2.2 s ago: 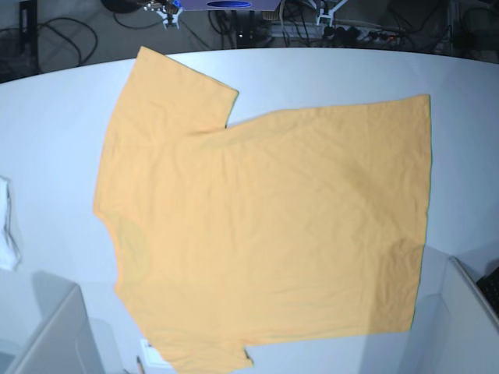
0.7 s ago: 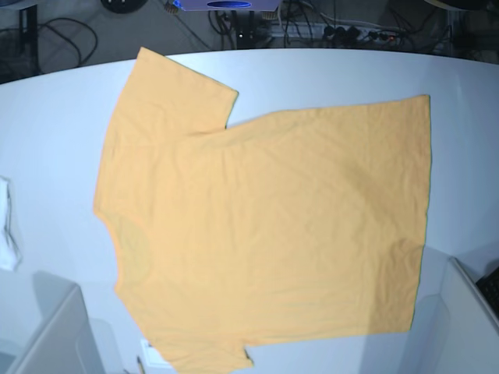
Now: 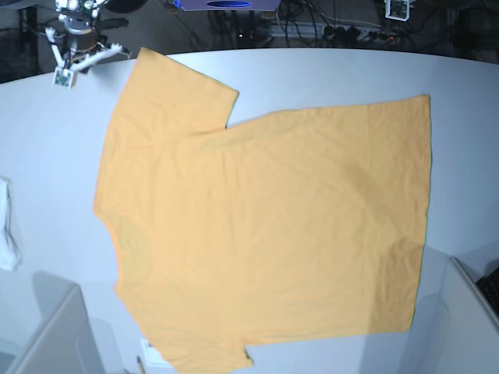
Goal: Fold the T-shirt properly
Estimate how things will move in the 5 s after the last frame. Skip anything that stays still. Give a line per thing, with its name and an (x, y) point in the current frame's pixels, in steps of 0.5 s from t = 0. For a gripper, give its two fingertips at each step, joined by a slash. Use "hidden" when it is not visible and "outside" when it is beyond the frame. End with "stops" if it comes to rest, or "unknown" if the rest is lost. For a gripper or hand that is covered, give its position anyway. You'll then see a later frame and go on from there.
yellow T-shirt: (254, 219) (254, 219) (254, 219) (254, 219) (255, 220) (255, 220) (255, 220) (257, 215) (259, 204) (258, 202) (258, 215)
robot's left gripper: (388, 29)/(387, 29) (394, 42)/(393, 42) (423, 60)/(391, 71) (444, 76)/(416, 91) (447, 62)/(431, 85) (439, 83)/(422, 105) (421, 109)/(406, 129) (408, 114)/(408, 115) (418, 102)/(418, 102) (421, 118)/(421, 118) (419, 136)/(418, 136)
robot's right gripper: (82, 77)/(82, 77) (85, 122)/(70, 113) (109, 120)/(95, 110) (139, 121)/(126, 113) (134, 109)/(134, 109) (135, 109)/(134, 109) (134, 109)/(134, 109) (134, 108)/(134, 108) (121, 90)/(120, 90) (117, 117)/(116, 117) (116, 149)/(116, 149)

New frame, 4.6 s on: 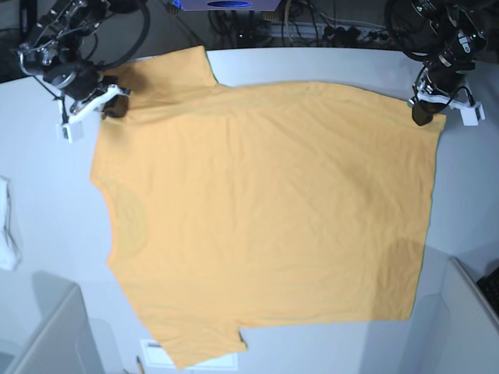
yellow T-shirt: (257, 203) (259, 218) (261, 227) (263, 233) (263, 235) (263, 237) (264, 239) stops
robot's left gripper: (418, 123)/(418, 123) (421, 141)/(420, 141) (424, 156)/(424, 156) (427, 167)/(427, 167) (414, 178)/(414, 178) (421, 184)/(421, 185) (421, 192)/(420, 192) (418, 196)/(418, 196) (412, 193)/(412, 193) (432, 220)/(413, 232) (466, 193)/(447, 203)
robot's right gripper: (118, 120)/(117, 120) (116, 155)/(115, 155) (123, 180)/(123, 180) (137, 211)/(137, 211) (150, 222)/(150, 222) (152, 238)/(151, 238) (151, 247)/(150, 247) (153, 252)/(152, 252) (152, 253)/(152, 253) (125, 258)/(117, 252) (100, 213)/(93, 205)

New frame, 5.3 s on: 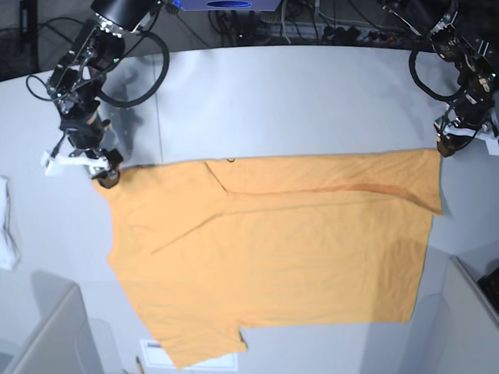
yellow T-shirt: (264, 242) (264, 242) (264, 244) (265, 240) (271, 224) (266, 204) (256, 183) (250, 169) (249, 163) stops
robot's left gripper: (460, 144)/(443, 156) (448, 140)/(434, 153) (430, 164)/(418, 177) (420, 167)/(419, 167) (431, 143)/(430, 143) (435, 120)/(434, 120) (425, 101)/(424, 101) (420, 91)/(419, 91) (420, 82)/(419, 82) (450, 72)/(428, 78) (489, 86)/(465, 94)
robot's right gripper: (104, 187)/(95, 170) (111, 186)/(108, 166) (107, 194)/(104, 174) (104, 185)/(104, 184) (102, 181)/(102, 180) (98, 149)/(98, 148) (87, 111)/(87, 110) (79, 97)/(79, 96) (78, 90)/(78, 89) (78, 97)/(74, 83) (42, 119)/(38, 105)

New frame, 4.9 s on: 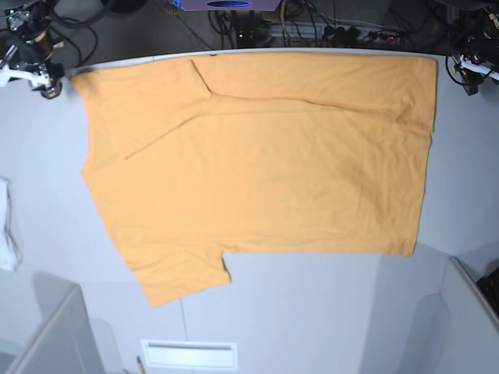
robot's left gripper: (491, 84)/(467, 93) (473, 100)/(473, 101) (473, 100)/(473, 100) (473, 97)/(473, 97) (473, 98)/(473, 98) (473, 107)/(473, 107) (479, 159)/(459, 165) (443, 227)/(416, 238) (430, 242)/(402, 254) (418, 245)/(390, 256) (407, 244)/(401, 246)
robot's right gripper: (47, 100)/(43, 86) (52, 199)/(47, 185) (92, 269)/(80, 255) (123, 264)/(104, 251) (142, 265)/(121, 257) (134, 260)/(131, 259) (133, 259)/(132, 259) stops

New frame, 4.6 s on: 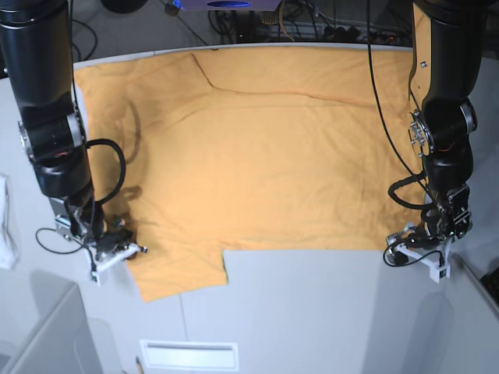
yellow T-shirt: (249, 157) (249, 156) (248, 155) (247, 154) (244, 157) (242, 154) (240, 147) (241, 139) (245, 132) (248, 126) (250, 120)
robot's left gripper: (418, 245)/(389, 256) (405, 244)/(403, 244) (405, 234)/(404, 234) (414, 229)/(413, 229) (417, 239)/(416, 239) (418, 229)/(417, 229) (417, 220)/(416, 220) (417, 209)/(416, 209) (421, 201)/(419, 201) (417, 184)/(416, 184) (427, 170)/(426, 169)
robot's right gripper: (130, 258)/(129, 258) (130, 258)/(129, 258) (130, 258)/(129, 258) (129, 261)/(129, 261) (114, 270)/(114, 270) (112, 258)/(111, 258) (102, 250)/(101, 250) (93, 239)/(92, 238) (83, 223)/(83, 223) (78, 202)/(77, 202) (76, 185)/(75, 185)

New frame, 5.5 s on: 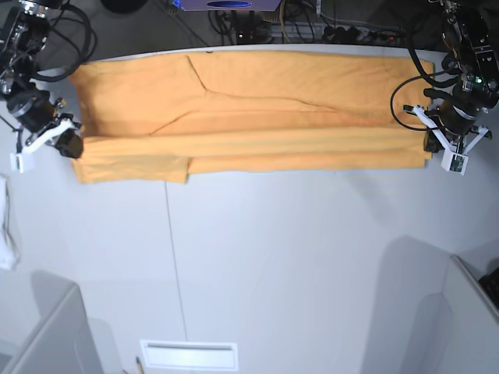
yellow T-shirt: (250, 114) (251, 112) (250, 110) (250, 110) (250, 109) (250, 109) (249, 118) (245, 137) (240, 153) stops
robot's left gripper: (426, 149)/(425, 149) (429, 140)/(428, 140) (425, 122)/(424, 121) (424, 112)/(423, 112) (444, 123)/(415, 113) (466, 153)/(442, 152) (416, 137)/(416, 137) (396, 160)/(396, 160) (411, 208)/(410, 208) (438, 161)/(438, 161) (455, 146)/(425, 140)
robot's right gripper: (73, 162)/(73, 162) (77, 151)/(76, 150) (81, 132)/(81, 132) (84, 112)/(84, 112) (89, 118)/(76, 112) (75, 145)/(61, 141) (119, 132)/(119, 132) (105, 157)/(105, 157) (97, 179)/(97, 179) (78, 141)/(78, 141) (63, 107)/(62, 107)

